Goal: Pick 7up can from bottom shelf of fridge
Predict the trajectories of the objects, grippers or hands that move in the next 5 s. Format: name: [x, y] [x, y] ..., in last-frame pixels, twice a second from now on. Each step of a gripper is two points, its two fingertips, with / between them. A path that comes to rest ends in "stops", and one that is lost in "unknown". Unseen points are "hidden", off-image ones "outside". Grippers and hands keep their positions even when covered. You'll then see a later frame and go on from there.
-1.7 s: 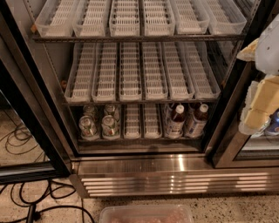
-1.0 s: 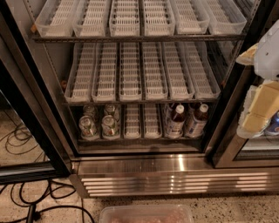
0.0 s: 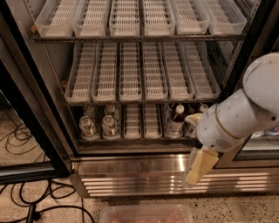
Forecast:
robot gripper: [187, 186]/[185, 119] [181, 192]/[176, 123] [166, 197]/[161, 130] [147, 196]/[145, 134] [133, 189]/[133, 133] [130, 186]/[129, 130] [125, 194]/[127, 139] [118, 211]/[125, 154] [112, 213]/[123, 158] [108, 208]/[122, 155] [107, 208]/[122, 155]

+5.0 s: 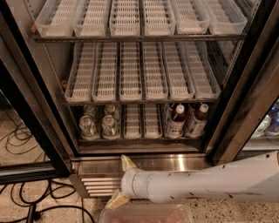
robot gripper: [107, 208]/[122, 155] [101, 199]/[122, 151] [95, 191]/[123, 146] [94, 182]/[128, 144] [93, 178]/[131, 144] [92, 176]/[132, 145] [92, 175]/[133, 145] [92, 164]/[126, 140] [92, 153]/[122, 135] [93, 147]/[122, 130] [95, 142]/[120, 128]

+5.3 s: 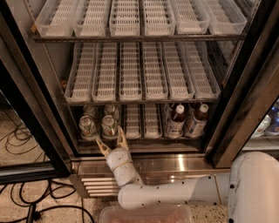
7up can: [110, 127] [110, 127] [110, 127] [110, 127] [110, 127] [110, 127] [109, 127] [110, 127] [110, 126] [112, 127] [118, 128]
robot gripper: [97, 138]/[119, 126] [97, 135]/[119, 124] [97, 133]/[119, 122] [96, 132]/[120, 121] [97, 130]/[121, 121] [99, 128]/[120, 121] [99, 128]/[119, 122] [99, 128]/[119, 121] [99, 127]/[119, 120] [101, 128]/[121, 120] [108, 130]/[127, 121]

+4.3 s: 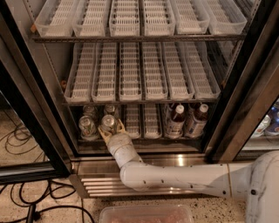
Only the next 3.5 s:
7up can: [110, 126] [116, 127] [123, 128] [128, 130] [132, 132] [136, 134] [138, 134] [139, 142]
robot gripper: [99, 127]/[119, 120] [106, 130]/[125, 121] [113, 132]/[131, 122] [119, 134]/[136, 122] [124, 137]/[140, 123] [128, 139]/[143, 123] [129, 139]/[144, 123] [130, 147]/[145, 130]

